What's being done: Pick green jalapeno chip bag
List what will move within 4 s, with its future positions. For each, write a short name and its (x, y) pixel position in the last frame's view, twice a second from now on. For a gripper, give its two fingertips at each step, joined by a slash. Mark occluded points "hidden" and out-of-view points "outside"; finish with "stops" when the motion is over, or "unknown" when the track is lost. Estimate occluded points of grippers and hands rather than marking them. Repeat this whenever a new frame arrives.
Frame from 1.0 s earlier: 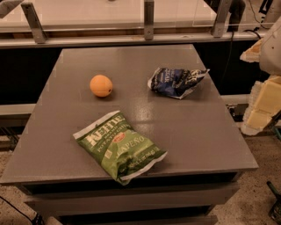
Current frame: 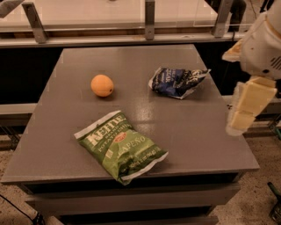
robot gripper: (232, 132)/(223, 58) (193, 155)/(187, 78) (155, 178)/(151, 98) (128, 191)/(126, 114) (122, 185)/(123, 121) (118, 176)/(120, 130) (118, 160)/(119, 143) (117, 158)/(117, 143) (115, 154)/(108, 138)

